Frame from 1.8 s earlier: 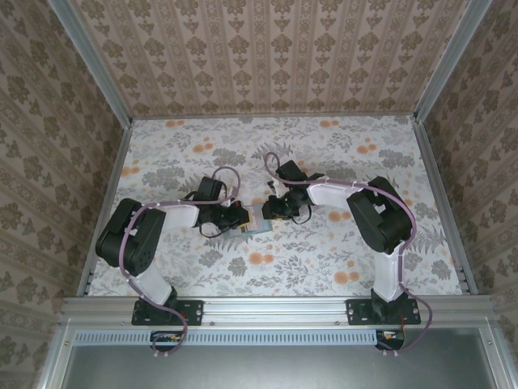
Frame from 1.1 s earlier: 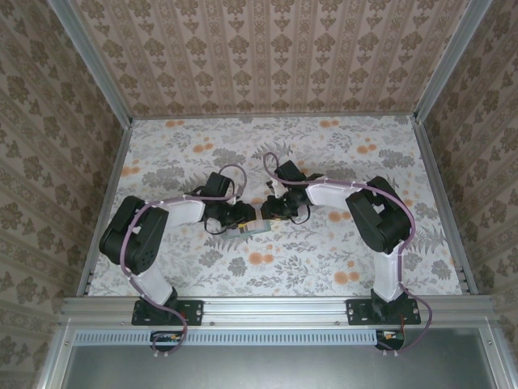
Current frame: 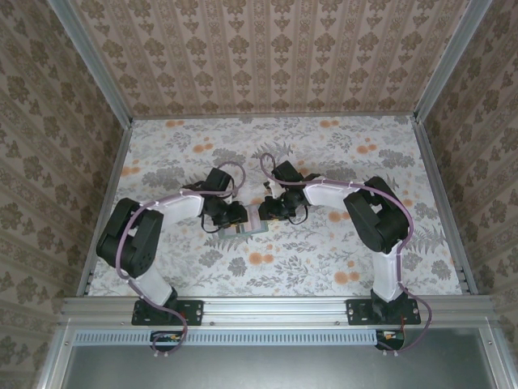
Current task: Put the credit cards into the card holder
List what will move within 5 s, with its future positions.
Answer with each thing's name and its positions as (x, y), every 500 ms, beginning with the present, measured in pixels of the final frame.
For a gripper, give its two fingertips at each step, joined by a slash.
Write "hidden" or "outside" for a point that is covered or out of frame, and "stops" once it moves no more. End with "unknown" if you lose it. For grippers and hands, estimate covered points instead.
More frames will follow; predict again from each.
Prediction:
green card holder: (242, 220) (242, 220) (241, 220) (241, 220) (241, 220) (241, 220) (239, 218) (232, 219) stops
robot's left gripper: (239, 223)/(245, 221) (243, 220)/(247, 219) (236, 213)/(245, 210) (218, 222)/(226, 218) (215, 227)/(224, 224) (216, 228)/(225, 224) (216, 228)/(225, 224) (216, 228)/(225, 224) (215, 227)/(223, 224) (188, 221)/(194, 217) (190, 222)/(195, 218)
robot's right gripper: (260, 219)/(266, 219) (260, 219)/(266, 219) (264, 213)/(270, 212) (267, 213)/(274, 211) (262, 215)/(270, 212) (262, 215)/(266, 213) (262, 209)/(262, 209) (243, 205)/(243, 205) (227, 209)/(227, 209) (216, 219)/(218, 218) (215, 218)/(223, 215)

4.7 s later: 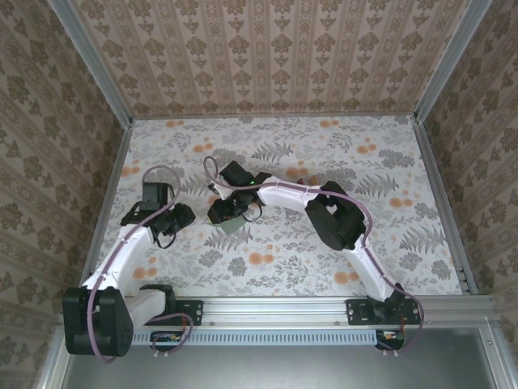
green card holder: (229, 218) (230, 217) (230, 217) (230, 217) (237, 216) (244, 215) (245, 221) stops
robot's left gripper: (184, 220)/(190, 216) (199, 218)/(205, 214) (212, 216)/(217, 214) (216, 217)/(217, 216) (207, 207)/(215, 204) (201, 208)/(209, 204) (203, 212)/(211, 208) (219, 212)/(226, 209) (223, 214)/(230, 212) stops
robot's right gripper: (211, 220)/(218, 218) (227, 200)/(235, 198) (234, 216)/(244, 214) (228, 219)/(234, 218) (251, 200)/(253, 199) (257, 206)/(259, 203) (237, 223)/(248, 213) (255, 199)/(265, 195) (246, 209)/(254, 204) (247, 212)/(252, 208) (248, 209)/(250, 207)

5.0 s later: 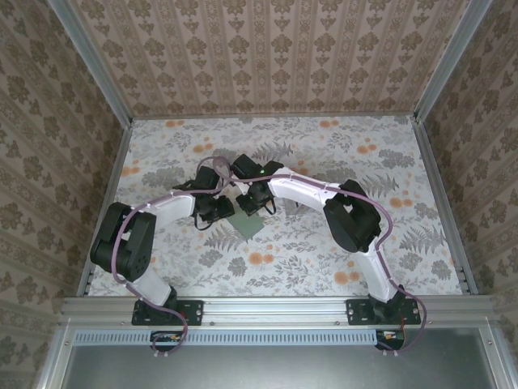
robot's left gripper: (223, 215)/(230, 213) (230, 209)/(237, 207) (238, 198)/(245, 196) (226, 217)/(233, 215) (235, 216)/(241, 214) stops
robot's right gripper: (248, 209)/(249, 208) (254, 212)/(255, 211) (265, 212)/(266, 211) (259, 212)/(260, 212) (256, 215)/(258, 215) stops

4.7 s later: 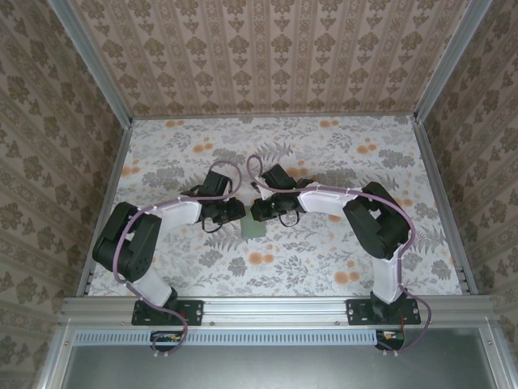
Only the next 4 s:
robot's left gripper: (237, 215)/(242, 214) (237, 215)/(242, 214) (237, 216)/(242, 214) (237, 216)/(242, 214) (237, 216)/(242, 214) (235, 216)/(242, 214) (185, 189)/(206, 182) (139, 205)/(168, 194) (132, 211)/(160, 201)
robot's right gripper: (253, 216)/(254, 216) (253, 217)/(254, 217) (254, 219)/(255, 219) (253, 220)/(254, 220) (253, 222)/(254, 221) (250, 226)/(255, 223) (277, 185)/(294, 179) (348, 183)/(379, 186) (361, 182)/(391, 188)

